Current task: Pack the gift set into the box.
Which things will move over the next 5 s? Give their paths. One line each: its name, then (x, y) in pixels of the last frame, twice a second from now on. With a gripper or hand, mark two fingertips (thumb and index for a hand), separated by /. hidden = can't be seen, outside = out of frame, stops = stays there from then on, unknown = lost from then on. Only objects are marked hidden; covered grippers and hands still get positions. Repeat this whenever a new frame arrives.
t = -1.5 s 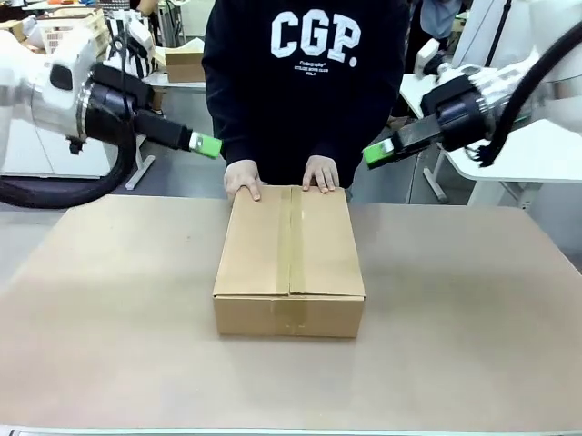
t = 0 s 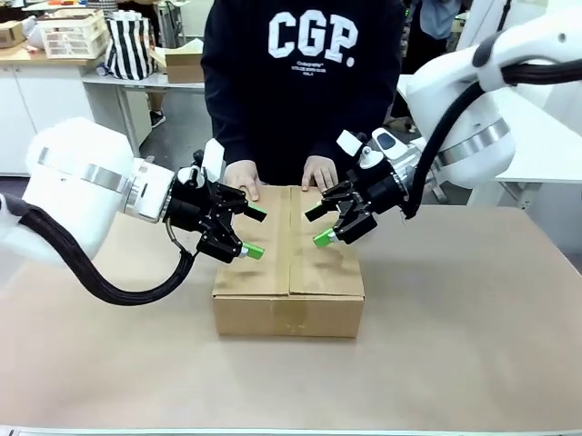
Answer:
hand on the left: (260, 186)/(256, 200) (260, 186)/(256, 200) (260, 186)/(256, 200) (260, 186)/(256, 200) (260, 186)/(256, 200) (260, 186)/(256, 201) (260, 186)/(256, 201) (265, 184)/(261, 198) (289, 174)/(283, 184) (313, 177)/(315, 184) (314, 188)/(307, 195)
hand on the right: (305, 189)/(324, 192) (305, 189)/(324, 192) (305, 190)/(325, 192) (305, 190)/(325, 192) (305, 190)/(325, 192) (305, 190)/(325, 193) (305, 190)/(325, 193) (307, 189)/(326, 192) (320, 182)/(334, 189) (345, 173)/(346, 186) outside
robot's left gripper: (264, 255)/(268, 218) (266, 269)/(269, 236) (262, 258)/(263, 230) (258, 253)/(258, 225) stops
robot's right gripper: (308, 220)/(315, 243) (319, 222)/(319, 246) stops

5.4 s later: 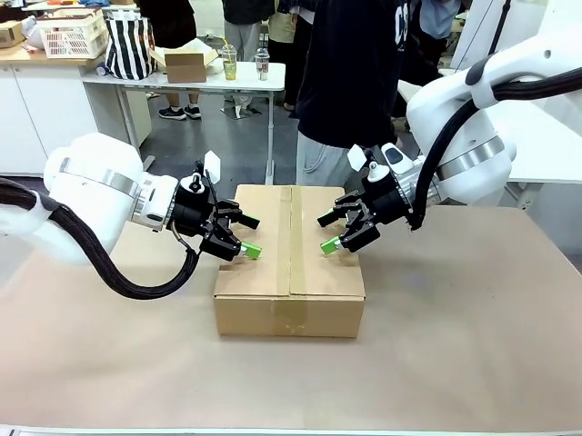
brown packing tape roll: hidden hidden (315, 94) (306, 108) (302, 125) (300, 137) (293, 145) (292, 158) (294, 170) (295, 174) (295, 177)
hand on the left: outside (326, 183)/(320, 193) (301, 97)/(302, 111) (296, 90)/(300, 100) (297, 104)/(302, 114) (296, 128)/(302, 139) (291, 170)/(298, 182) (288, 270)/(291, 283) (287, 324)/(291, 339) (290, 332)/(287, 348) (293, 333)/(283, 357)
hand on the right: outside outside (320, 81)/(323, 96) (311, 91)/(313, 102) (303, 101)/(312, 115) (298, 109)/(312, 124) (289, 118)/(304, 133) (290, 136)/(304, 146) (292, 153)/(306, 161) (292, 159)/(307, 166) (293, 161)/(307, 167)

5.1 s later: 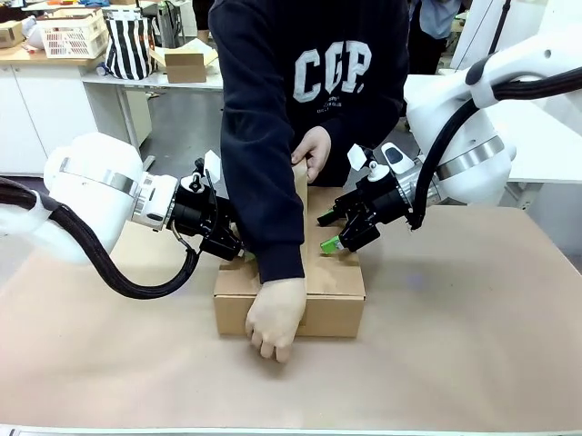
brown packing tape roll: (295, 177) (296, 170) (297, 162) (293, 164) (290, 179) (290, 186) (290, 187) (290, 185) (299, 181) (322, 176) (346, 172)
hand on the left: (294, 333)/(282, 361) (303, 202)/(296, 231) (300, 139)/(300, 166) (295, 145)/(296, 173) (298, 163)/(297, 188) (305, 188)/(301, 209) (309, 217)/(298, 239) (310, 228)/(297, 251) (306, 212)/(296, 232) (303, 198)/(294, 213) (300, 184)/(291, 193)
hand on the right: (293, 161)/(307, 167) (295, 152)/(306, 160) (296, 141)/(309, 149) (292, 149)/(304, 155) (291, 164)/(301, 171) (291, 172)/(301, 178) (289, 175)/(300, 180) (287, 174)/(300, 180) (294, 169)/(307, 177) (316, 166)/(325, 175) (338, 162)/(344, 173)

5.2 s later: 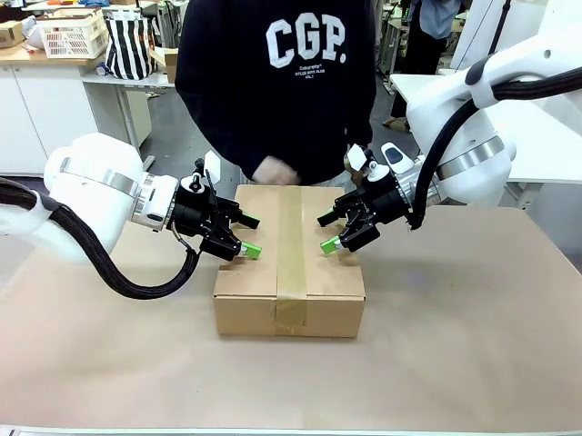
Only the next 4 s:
brown packing tape roll: (356, 170) (352, 188) (355, 186) hidden (375, 194) (372, 195) (368, 196) stops
hand on the left: (298, 179)/(290, 185) outside (221, 188)/(217, 197) (224, 190)/(219, 198) (229, 193)/(224, 199) stops
hand on the right: (346, 161)/(351, 172) outside (354, 180)/(358, 190) outside (372, 191)/(377, 200) (369, 192)/(376, 201) stops
robot's left gripper: (260, 254)/(260, 225) (260, 254)/(260, 225) (260, 254)/(260, 225) (259, 254)/(260, 225) (258, 219)/(263, 206) (194, 194)/(206, 221) (110, 170)/(131, 205) (135, 181)/(154, 215) (133, 180)/(152, 214)
robot's right gripper: (319, 226)/(322, 249) (319, 225)/(322, 249) (319, 225)/(322, 249) (319, 225)/(322, 248) (323, 212)/(323, 222) (371, 209)/(366, 185) (448, 170)/(451, 132) (422, 177)/(422, 141) (425, 177)/(424, 141)

